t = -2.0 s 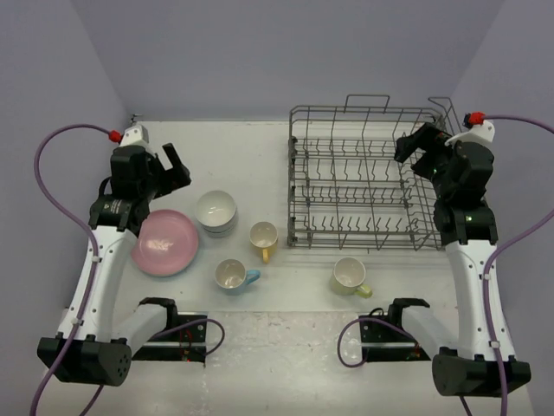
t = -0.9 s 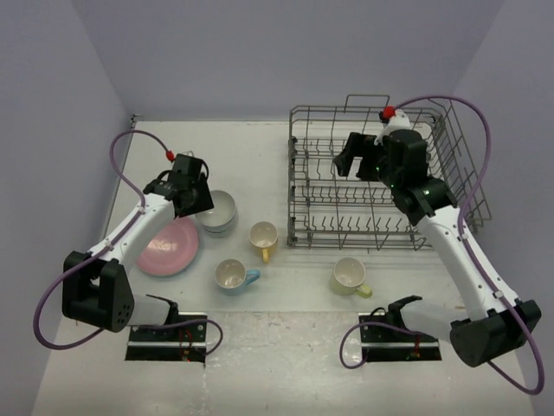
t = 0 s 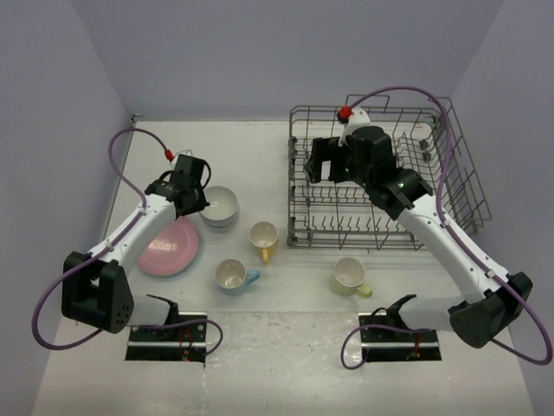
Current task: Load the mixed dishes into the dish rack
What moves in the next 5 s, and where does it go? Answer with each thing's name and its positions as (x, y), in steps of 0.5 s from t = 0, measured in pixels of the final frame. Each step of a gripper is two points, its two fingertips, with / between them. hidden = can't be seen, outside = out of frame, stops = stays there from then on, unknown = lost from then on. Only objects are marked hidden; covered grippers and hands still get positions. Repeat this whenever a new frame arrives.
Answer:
white bowl: (218, 205) (218, 195) (218, 182) (221, 171) (227, 169) (236, 172) (275, 142) (320, 119) (305, 136) (311, 140) (313, 140)
robot's left gripper: (198, 206)/(198, 206) (194, 195)/(194, 195) (200, 184)/(200, 184) (202, 174)/(202, 174) (205, 169)/(205, 169) (216, 168)/(216, 168) (207, 158)/(239, 155) (193, 164)/(225, 158) (193, 176)/(225, 169) (196, 181)/(226, 174) (197, 185)/(227, 176)
robot's right gripper: (306, 166)/(337, 160) (296, 175)/(325, 166) (232, 177)/(262, 165) (237, 181)/(266, 165) (242, 206)/(247, 168) (236, 195)/(236, 188) (244, 185)/(244, 184) (308, 111)/(309, 112) (302, 121)/(302, 121) (310, 126)/(310, 127) (314, 123)/(314, 124)

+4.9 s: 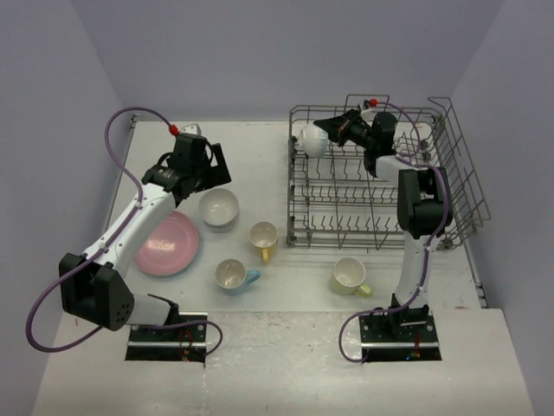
white bowl: (313, 140) (312, 138) (310, 147) (310, 153) stops
white bowl: (218, 210) (218, 210) (218, 210) (218, 210) (218, 210) (219, 209) (219, 207) (222, 204) (230, 201) (238, 198) (248, 196)
robot's left gripper: (197, 185)/(227, 176) (198, 186)/(227, 176) (198, 187)/(227, 177) (196, 192)/(225, 182) (185, 206)/(213, 195) (193, 215)/(206, 209) (200, 212)/(200, 212) (200, 203)/(200, 203) (212, 183)/(212, 183) (225, 194)/(225, 194) (231, 191)/(231, 191)
robot's right gripper: (313, 124)/(313, 125) (313, 121)/(313, 122) (313, 131)/(312, 136) (313, 127)/(315, 146) (327, 122)/(339, 141) (351, 127)/(369, 145) (371, 136)/(391, 155) (352, 149)/(380, 150) (282, 217)/(287, 176) (261, 235)/(251, 201) (253, 220)/(253, 219)

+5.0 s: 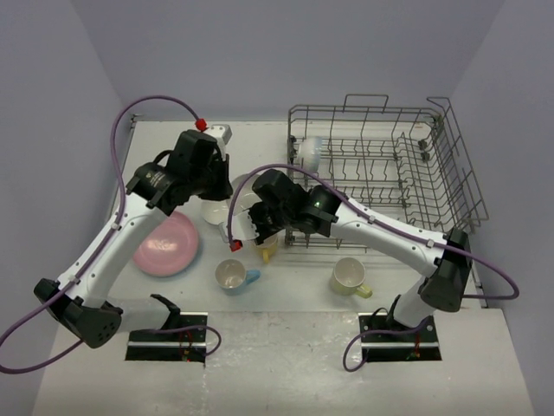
white bowl: (248, 196) (276, 161) (316, 142) (340, 135) (341, 136) (341, 141) (341, 146) (339, 152) stops
robot's left gripper: (231, 191)/(231, 191) (201, 174)/(235, 173) (198, 175)/(232, 171) (200, 177)/(234, 172) (197, 177)/(230, 171) (196, 180)/(228, 173) (196, 180)/(228, 173) (196, 184)/(227, 177) (186, 200)/(217, 190) (189, 211)/(216, 203) (201, 214)/(209, 212)
robot's right gripper: (253, 220)/(253, 219) (260, 207)/(260, 205) (321, 127)/(322, 127) (338, 124)/(338, 125) (340, 123)/(339, 123) (338, 128)/(338, 129) (340, 129)/(340, 132) (341, 124)/(343, 144) (352, 118)/(360, 138) (373, 115)/(390, 131) (385, 126)/(405, 142)

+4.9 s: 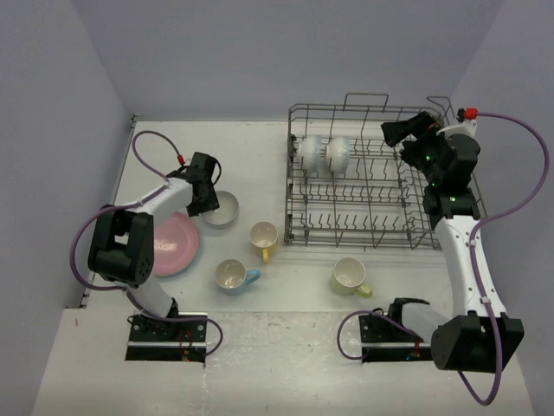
white bowl: (220, 211) (233, 194) (245, 182) (251, 200) (259, 208) (291, 181) (345, 134) (360, 135) (368, 136) (367, 139) (366, 148)
robot's left gripper: (199, 213)/(211, 209) (202, 208)/(202, 208) (229, 180)/(230, 180) (243, 202)/(243, 202) (239, 202)/(244, 203) (219, 167)/(252, 170) (213, 165)/(246, 167) (225, 167)/(257, 171) (233, 166)/(264, 171) (237, 169)/(267, 174) (229, 174)/(260, 177)
robot's right gripper: (384, 124)/(404, 141) (362, 142)/(389, 142) (290, 221)/(294, 179) (273, 243)/(261, 208) (261, 234)/(261, 232) (276, 210)/(275, 208) (341, 128)/(341, 128) (361, 122)/(361, 123) (365, 126)/(365, 127) (364, 128)/(364, 128) (363, 134)/(364, 142)

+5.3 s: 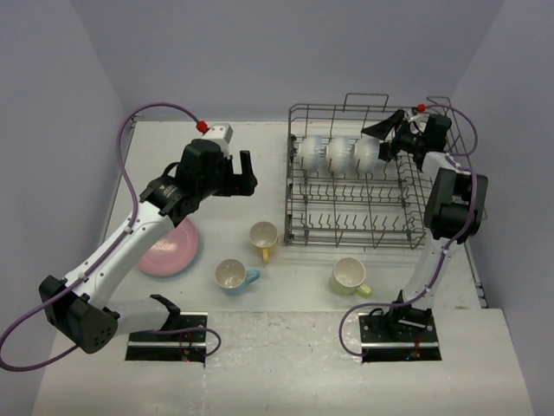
yellow mug: (264, 239) (264, 239) (264, 239) (264, 239) (261, 235) (250, 216) (248, 190) (248, 189) (251, 190) hidden hidden
robot's left gripper: (225, 180)/(256, 181) (220, 201)/(251, 202) (231, 219)/(259, 225) (238, 230)/(262, 237) (252, 231)/(253, 231) (237, 216)/(237, 216) (232, 190)/(233, 190) (233, 193)/(233, 193) (236, 190)/(236, 190) (223, 184)/(253, 168) (217, 186)/(249, 177)
robot's right gripper: (362, 132)/(366, 148) (372, 134)/(385, 151) (369, 142)/(391, 155) (375, 162)/(400, 174) (373, 172)/(400, 182) (330, 197)/(356, 185) (269, 217)/(287, 186) (255, 211)/(272, 186) (262, 202)/(264, 199) (288, 181)/(291, 178) (387, 125)/(391, 125)

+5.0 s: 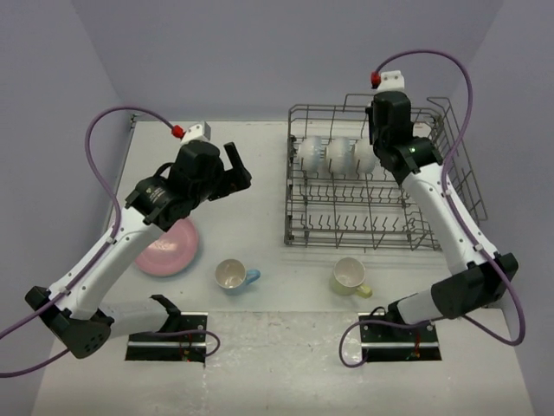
blue mug: (235, 276) (235, 276) (235, 276) (235, 276) (235, 276) (235, 276) (235, 276) (239, 270) (251, 241) (275, 236) (279, 234)
robot's left gripper: (218, 186)/(249, 175) (215, 183)/(248, 177) (208, 180)/(240, 176) (209, 181)/(241, 177) (209, 189)/(241, 186) (200, 228)/(231, 228) (201, 270)/(229, 273) (224, 270)/(224, 270) (236, 235)/(237, 235) (261, 229)/(261, 229) (267, 223)/(267, 223)
robot's right gripper: (382, 127)/(386, 126) (404, 133)/(408, 133) (417, 138)/(420, 137) (420, 148)/(428, 145) (410, 146)/(435, 140) (372, 124)/(406, 120) (365, 148)/(399, 151) (361, 178)/(393, 175) (327, 213)/(347, 188) (299, 237)/(305, 201) (292, 230)/(292, 223)

